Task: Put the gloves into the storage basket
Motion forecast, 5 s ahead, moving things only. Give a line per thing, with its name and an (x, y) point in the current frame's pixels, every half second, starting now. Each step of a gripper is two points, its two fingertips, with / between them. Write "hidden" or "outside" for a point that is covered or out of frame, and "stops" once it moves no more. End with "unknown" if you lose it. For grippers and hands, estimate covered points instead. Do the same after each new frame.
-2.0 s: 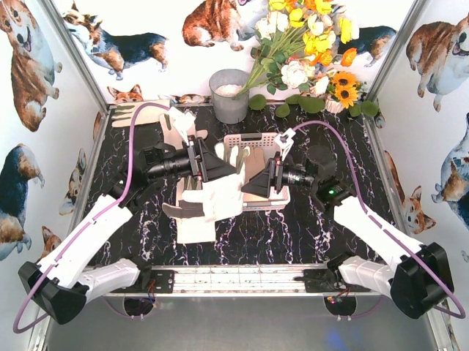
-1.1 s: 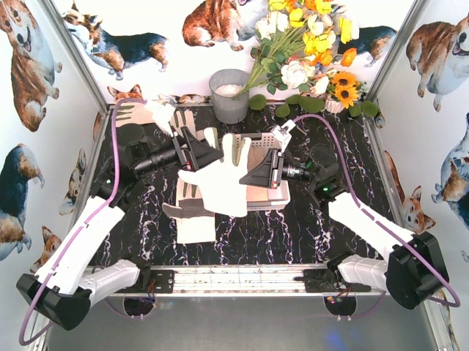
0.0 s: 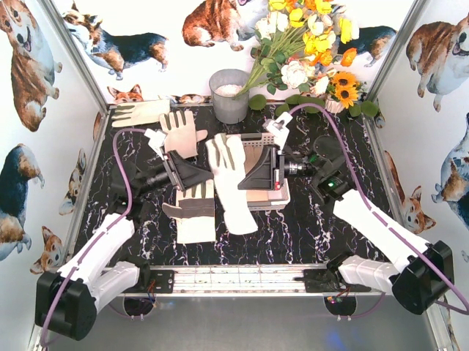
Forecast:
white work glove: (230, 181) (222, 181) (212, 188) (199, 201) (192, 207) stops
robot's left gripper: (211, 171)/(212, 173) (217, 174)/(217, 175) (208, 173)/(208, 173) (188, 190)/(188, 190) (182, 195)/(182, 195) (183, 193)/(183, 193) (184, 194)/(184, 194) (187, 195)/(187, 195) (189, 196)/(189, 196) (177, 194)/(185, 193) (176, 188)/(184, 187)
robot's right gripper: (238, 185)/(238, 185) (232, 187)/(232, 187) (234, 188)/(234, 188) (215, 201)/(215, 201) (208, 205)/(208, 205) (207, 206)/(207, 206) (206, 207)/(206, 207) (208, 208)/(208, 208) (210, 209)/(210, 209) (214, 213)/(221, 212) (215, 206)/(224, 205)

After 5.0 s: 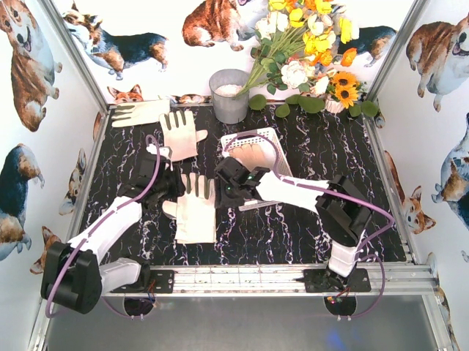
white work glove: (193, 208) (197, 209) (208, 216) (208, 216) (208, 216) (208, 216) (207, 215) (205, 215) (211, 216) (227, 200) (241, 178)
white work glove with grey band: (194, 210) (197, 211) (208, 217) (208, 217) (208, 217) (208, 217) (207, 217) (205, 216) (211, 218) (227, 203) (241, 180)
robot's left gripper: (177, 188)/(184, 187) (184, 206)/(186, 206) (190, 208)/(197, 205) (195, 213)/(199, 212) (195, 223)/(196, 222) (195, 222)/(197, 222) (195, 222)/(197, 222) (193, 222)/(196, 221) (182, 212)/(195, 208) (156, 178)/(179, 173) (125, 175)/(150, 168)
robot's right gripper: (216, 205)/(226, 205) (231, 199)/(242, 199) (232, 197)/(243, 198) (225, 215)/(236, 215) (219, 210)/(230, 209) (220, 211)/(230, 211) (213, 214)/(222, 215) (212, 215)/(212, 215) (217, 214)/(218, 214) (230, 199)/(231, 199) (245, 178)/(246, 178)

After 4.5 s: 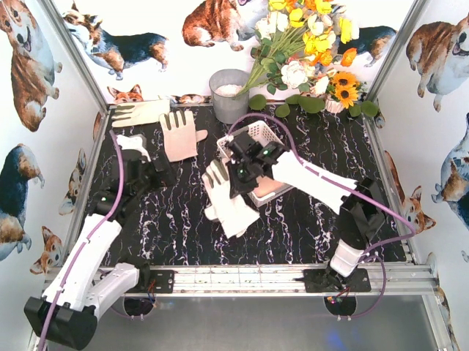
white work glove: (228, 199) (241, 176) (248, 156) (251, 160) (252, 162) (254, 165) (256, 165) (257, 165) stops
white work glove with grey band: (228, 202) (241, 179) (248, 159) (251, 162) (252, 164) (254, 166) (254, 167) (256, 167) stops
robot's left gripper: (153, 177)/(176, 172) (124, 175)/(149, 168) (122, 186)/(147, 179) stops
robot's right gripper: (231, 197)/(232, 197) (246, 176)/(247, 176) (255, 153)/(256, 153) (257, 158)/(258, 158) (260, 162)/(260, 162) (263, 165)/(263, 165) (262, 167)/(265, 166) (260, 163)/(273, 159) (250, 160)/(267, 154) (247, 170)/(264, 163) (251, 170)/(269, 161)

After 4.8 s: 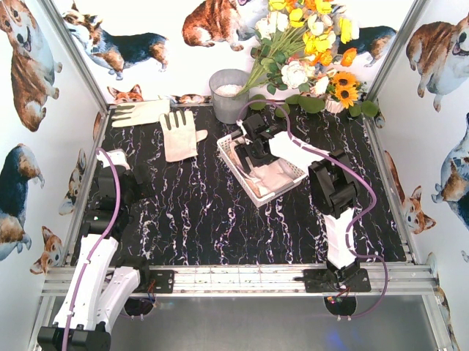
white work glove with grey band: (180, 135) (180, 135) (180, 135) (180, 135) (180, 135) (180, 135) (178, 138) (166, 149) (178, 169) (195, 191) (207, 209)
robot's left gripper: (122, 189)/(147, 182) (123, 189)/(148, 182) (125, 190)/(150, 183) (145, 178)/(166, 170) (162, 162)/(173, 156) (167, 160)/(174, 156) (167, 157)/(167, 157) (144, 138)/(144, 138) (186, 173)/(186, 173) (207, 197)/(207, 197) (225, 234)/(225, 234)
robot's right gripper: (249, 171)/(266, 163) (253, 168)/(271, 160) (253, 161)/(274, 151) (265, 152)/(289, 143) (278, 160)/(302, 155) (279, 168)/(303, 165) (280, 171)/(303, 168) (277, 171)/(299, 170) (272, 174)/(294, 173) (268, 175)/(289, 175) (262, 177)/(281, 178)

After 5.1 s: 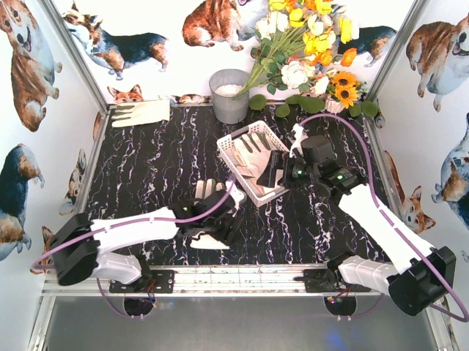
white work glove with grey band: (210, 214) (211, 215) (211, 215) (216, 223) (216, 232) stops
robot's left gripper: (226, 232)/(236, 238) (211, 204)/(218, 206) (206, 209)/(209, 209) (211, 217)/(213, 217) (211, 228)/(214, 227) (193, 212)/(212, 208) (153, 170)/(174, 158) (146, 144)/(158, 130) (147, 137)/(151, 129) (143, 127)/(145, 121) (143, 119)/(143, 116)
robot's right gripper: (258, 181)/(277, 181) (250, 195)/(265, 195) (233, 212)/(243, 210) (225, 215)/(232, 214) (223, 224)/(230, 222) (222, 220)/(233, 217) (226, 186)/(244, 181) (256, 176)/(275, 174) (259, 180)/(278, 178) (255, 179)/(274, 178) (252, 173)/(270, 173)

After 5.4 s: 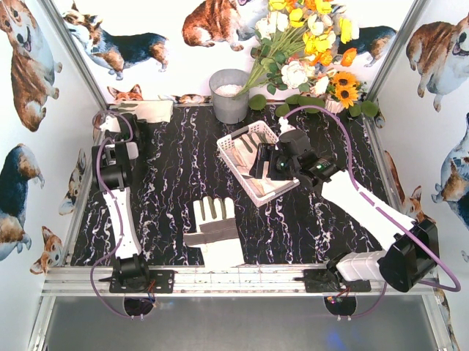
white work glove: (145, 112) (160, 136) (168, 160) (173, 177) (189, 174) (195, 172) (206, 179) (209, 183) (211, 183) (213, 182) (215, 183)
robot's left gripper: (144, 120)/(144, 120) (154, 142)/(154, 142) (166, 157)/(166, 157) (166, 165)/(166, 165) (180, 160)/(180, 160) (192, 161)/(192, 161) (196, 166)/(200, 161) (202, 188)/(213, 176) (214, 187)/(221, 180) (217, 182)/(217, 182) (214, 175)/(214, 175)
robot's right gripper: (251, 172)/(269, 172) (251, 174)/(270, 174) (247, 186)/(265, 186) (222, 198)/(239, 192) (204, 207)/(219, 192) (209, 200)/(214, 194) (225, 194)/(225, 194) (227, 197)/(227, 197) (227, 197)/(227, 197) (224, 200)/(238, 185) (235, 177)/(251, 178)

